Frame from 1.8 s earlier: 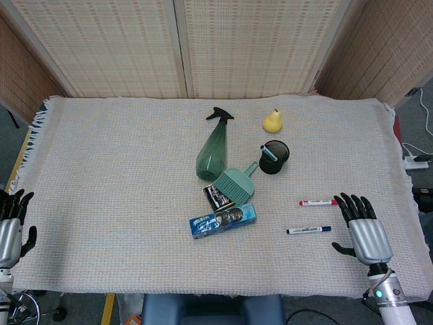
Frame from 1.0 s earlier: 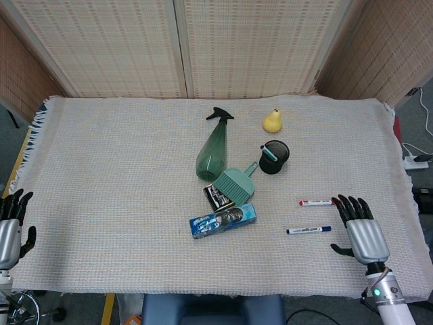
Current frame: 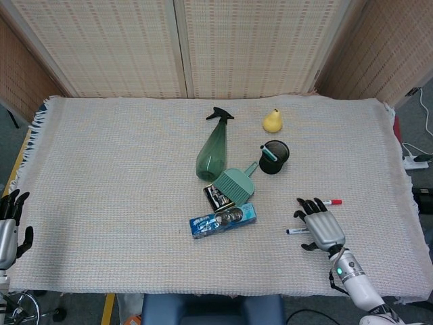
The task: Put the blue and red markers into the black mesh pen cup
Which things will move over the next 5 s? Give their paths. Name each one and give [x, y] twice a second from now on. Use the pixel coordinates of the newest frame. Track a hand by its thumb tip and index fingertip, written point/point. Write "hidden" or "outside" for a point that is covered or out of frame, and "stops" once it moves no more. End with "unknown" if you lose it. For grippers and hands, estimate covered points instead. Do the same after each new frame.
blue-capped white marker: [309, 230] [309, 230] [309, 230] [308, 231] [307, 229] [304, 221] [295, 193] [287, 161] [277, 143] [273, 146] [279, 148]
left robot hand: [30, 227]/[28, 193] [28, 227]/[26, 193] [26, 227]/[24, 193] [24, 227]/[22, 193] [23, 227]/[21, 193] [23, 227]/[20, 193] [23, 227]/[20, 193] [19, 228]/[16, 194] stops
right robot hand: [302, 246]/[295, 216] [300, 242]/[296, 221] [296, 238]/[294, 225] [294, 236]/[294, 227] [294, 233]/[295, 225] [290, 224]/[292, 217] [285, 192]/[290, 183] [280, 159]/[286, 151] [272, 141]/[278, 133] [268, 144]/[270, 127] [277, 159]/[275, 123]

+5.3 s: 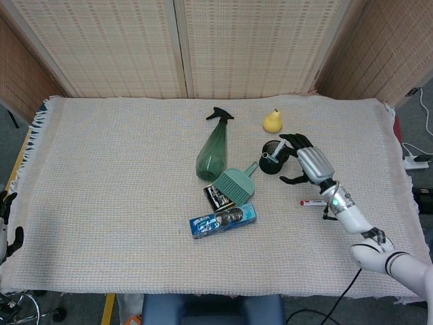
red-capped white marker: [322, 203] [322, 203] [322, 203] [322, 203] [322, 203] [320, 202] [316, 196] [302, 167] [281, 140] [267, 143] [272, 147]
right robot hand: [281, 177]/[280, 136] [332, 216]/[331, 202] [317, 211]/[316, 198] [313, 209]/[312, 197] [310, 207]/[310, 197] [307, 205]/[309, 198] [304, 197]/[307, 190] [292, 165]/[298, 158] [275, 137]/[282, 130] [260, 139]/[266, 133] [263, 145]/[269, 125]

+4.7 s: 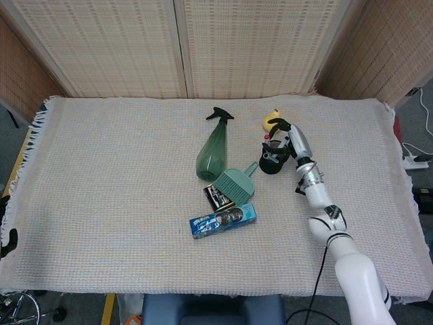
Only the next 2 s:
left robot hand: [14, 230]/[9, 196] [18, 229]/[14, 196] [22, 229]/[20, 195] [29, 229]/[28, 195] [33, 229]/[33, 196]
right robot hand: [263, 144]/[269, 137] [263, 146]/[268, 117] [284, 167]/[288, 134] [334, 203]/[336, 181] [359, 212]/[362, 186]

